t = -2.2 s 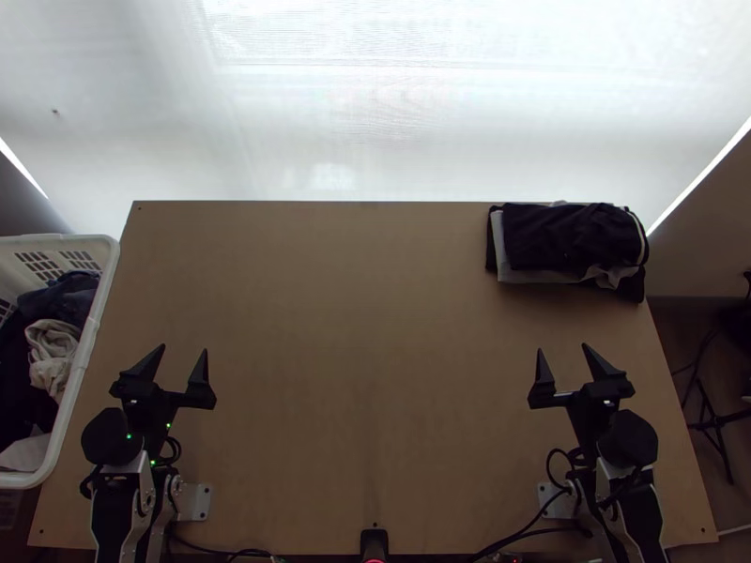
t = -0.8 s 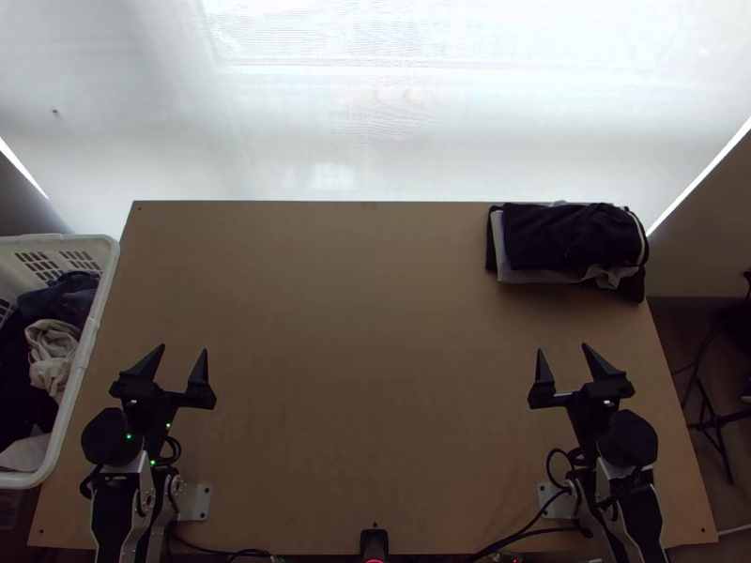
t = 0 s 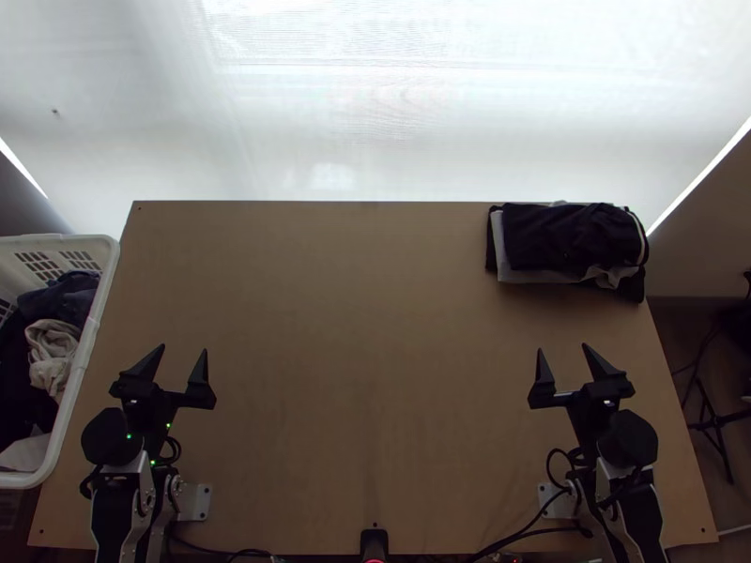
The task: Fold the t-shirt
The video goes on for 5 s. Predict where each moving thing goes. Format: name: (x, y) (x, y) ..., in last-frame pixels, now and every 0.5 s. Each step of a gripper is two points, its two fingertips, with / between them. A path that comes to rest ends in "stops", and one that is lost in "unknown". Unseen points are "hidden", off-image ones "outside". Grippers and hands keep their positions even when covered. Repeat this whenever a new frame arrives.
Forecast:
beige t-shirt: (52, 358) (52, 358) (52, 358) (52, 358) (52, 358) (52, 358) (52, 358) (52, 358) (47, 351) (35, 333) (100, 318)
robot's left gripper: (170, 348)/(213, 354) (171, 348)/(213, 354) (186, 347)/(228, 358) (117, 313)/(170, 313) outside/(34, 231) outside outside/(27, 344) (22, 384)/(59, 362) (49, 365)/(53, 362) (1, 315)/(1, 315) outside
robot's right gripper: (536, 349)/(583, 343) (535, 349)/(583, 343) (533, 350)/(580, 344) (564, 326)/(621, 320) (595, 239)/(656, 237) (574, 245)/(633, 243) (568, 274)/(624, 268) (564, 295)/(619, 286) (563, 300)/(618, 289) (572, 293)/(629, 285) (570, 296)/(626, 288)

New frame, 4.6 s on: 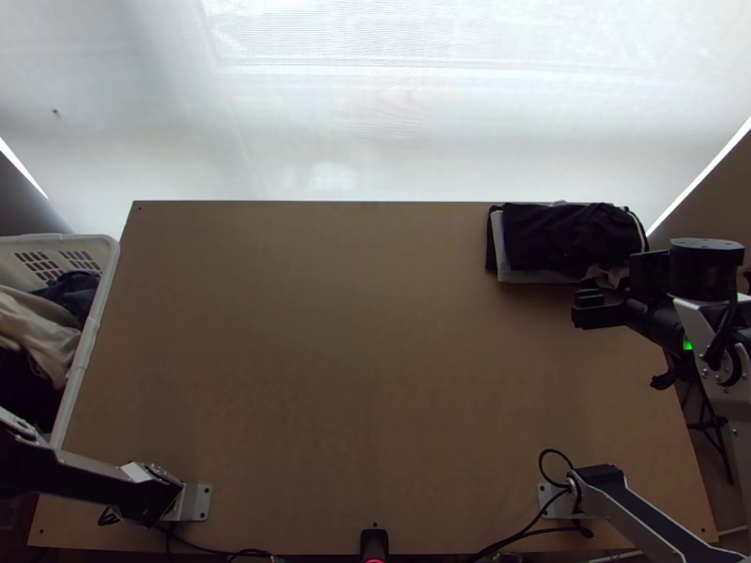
beige t-shirt: (33, 330) (117, 316) (201, 302) (264, 317) (294, 329) (324, 341) stops
robot's left gripper: outside outside (76, 97)/(76, 97) (357, 229)/(357, 229) (475, 329)/(475, 329) (491, 316)/(497, 326) (391, 252)/(415, 280) (301, 219)/(330, 238) (268, 208)/(300, 223) (259, 207)/(291, 220) (229, 236)/(259, 244)
robot's right gripper: (572, 293)/(629, 285) (570, 299)/(626, 292) (568, 308)/(624, 300) (576, 303)/(633, 296) (587, 301)/(644, 298) (571, 324)/(623, 321) (516, 321)/(556, 316) (484, 288)/(511, 295) (476, 297)/(497, 306) (479, 306)/(490, 311) (489, 295)/(490, 295)

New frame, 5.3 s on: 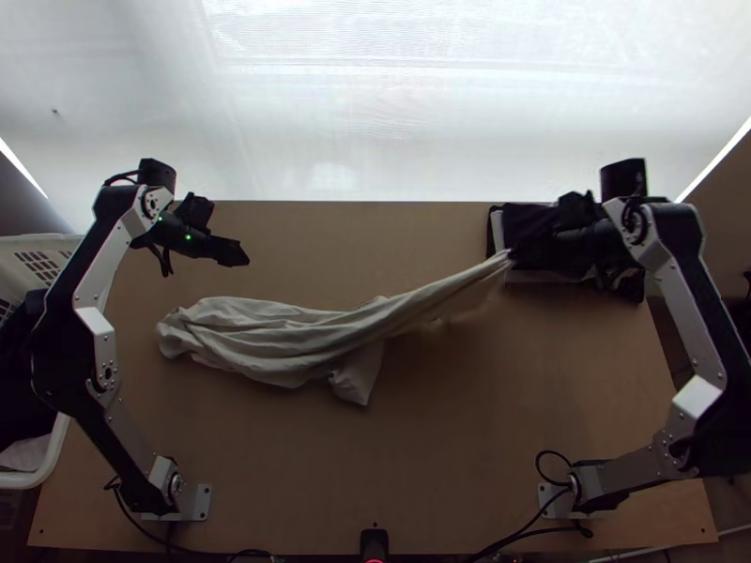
beige t-shirt: (327, 332) (360, 332) (357, 333) (357, 333) (358, 302) (359, 262) (347, 241) (344, 299) (356, 293) (368, 225) (377, 224)
robot's left gripper: (221, 259)/(249, 265) (225, 272)/(250, 277) (230, 291)/(255, 295) (222, 306)/(247, 311) (242, 311)/(245, 311) (173, 208)/(173, 208) (64, 170)/(64, 170) (115, 261)/(115, 261) (172, 286)/(172, 286) (173, 155)/(173, 155) (163, 184)/(163, 184)
robot's right gripper: (508, 255)/(509, 256) (550, 281)/(551, 281) (540, 290)/(541, 291) (537, 283)/(538, 283) (539, 279)/(540, 280) (564, 215)/(565, 215) (615, 152)/(616, 152) (558, 233)/(559, 233) (547, 238)/(547, 239) (552, 150)/(553, 151) (560, 146)/(561, 146)

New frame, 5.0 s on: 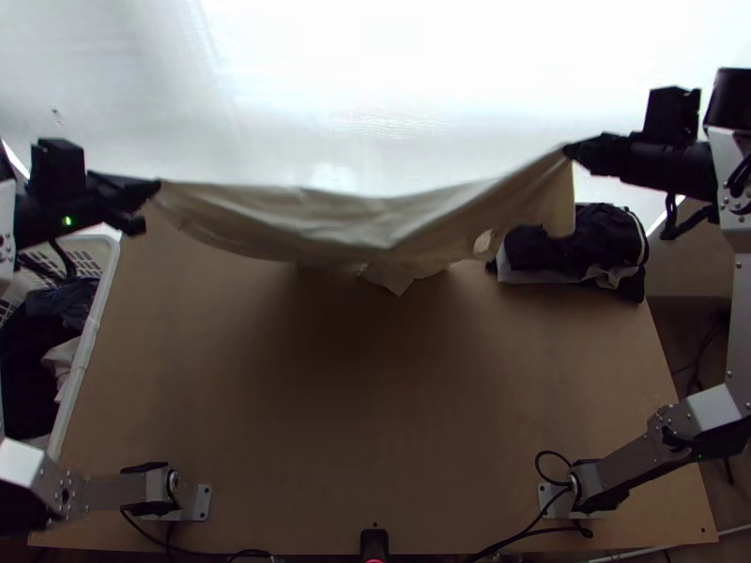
beige t-shirt: (377, 224) (361, 313) (360, 317) (355, 318) (355, 317) (357, 317) (358, 316) (360, 315) (357, 299) (357, 247) (359, 198)
robot's left gripper: (163, 184)/(163, 184) (233, 358)/(233, 358) (228, 382)/(241, 396) (234, 310)/(251, 322) (273, 259)/(291, 267) (279, 256)/(297, 264) (284, 256)/(301, 264) (283, 262)/(300, 269) (292, 266)/(292, 266) (185, 140)/(185, 140) (99, 133)/(99, 133)
robot's right gripper: (560, 146)/(561, 146) (518, 243)/(519, 243) (521, 240)/(522, 241) (517, 237)/(518, 238) (513, 234)/(514, 235) (519, 233)/(520, 234) (523, 233)/(524, 233) (530, 230)/(531, 230) (531, 228)/(532, 229) (563, 201)/(564, 201) (615, 145)/(616, 145)

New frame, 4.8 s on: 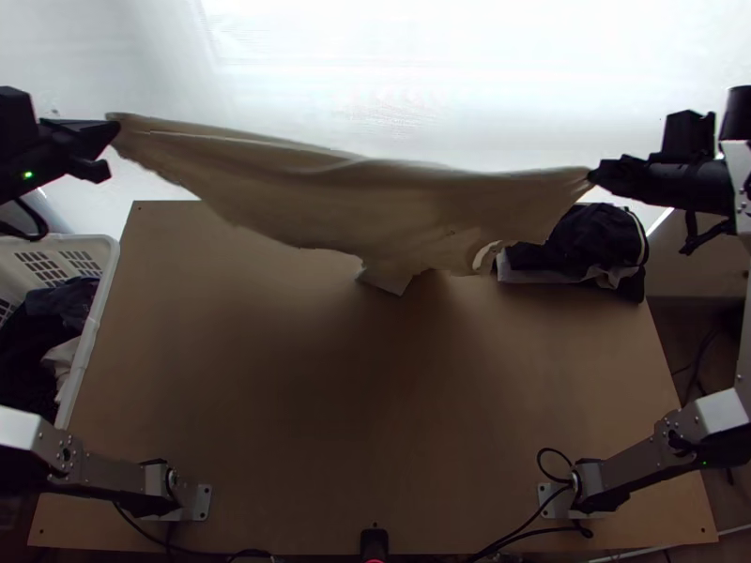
beige t-shirt: (363, 205) (354, 186) (438, 276) (449, 365) (434, 401) (425, 414) (419, 402) (415, 350) (411, 299) (407, 304) (402, 308)
robot's left gripper: (123, 129)/(123, 129) (63, 132)/(63, 132) (131, 203)/(131, 203) (156, 301)/(156, 301) (115, 346)/(115, 346) (176, 414)/(176, 414) (236, 328)/(236, 328) (247, 251)/(247, 251) (261, 223)/(261, 223) (245, 223)/(264, 228) (217, 300)/(234, 321)
robot's right gripper: (586, 174)/(588, 174) (692, 89)/(694, 89) (724, 152)/(726, 151) outside outside (692, 352)/(694, 352) (575, 270)/(577, 270) (556, 200)/(557, 201) (540, 173)/(541, 173) (527, 168)/(562, 179) (527, 262)/(564, 274)

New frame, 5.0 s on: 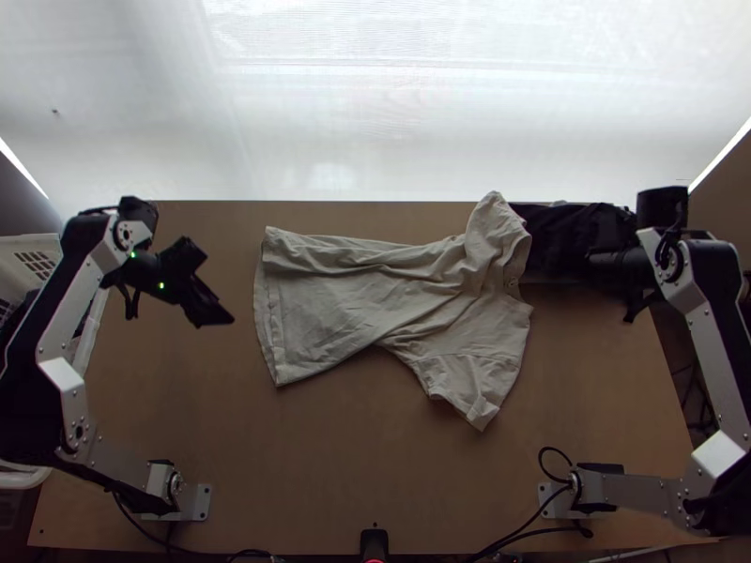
robot's left gripper: (217, 300)/(234, 321) (212, 343)/(222, 373) (214, 343)/(224, 374) (212, 340)/(223, 371) (209, 339)/(221, 370) (219, 355)/(236, 374) (242, 359)/(253, 384) (251, 360)/(261, 376) (249, 362)/(265, 363) (243, 338)/(260, 353) (228, 344)/(235, 387)
robot's right gripper: (527, 262)/(564, 274) (519, 351)/(551, 370) (503, 368)/(529, 383) (500, 358)/(524, 370) (502, 354)/(507, 356) (507, 352)/(507, 352) (510, 353)/(511, 353) (512, 354)/(513, 354) stops

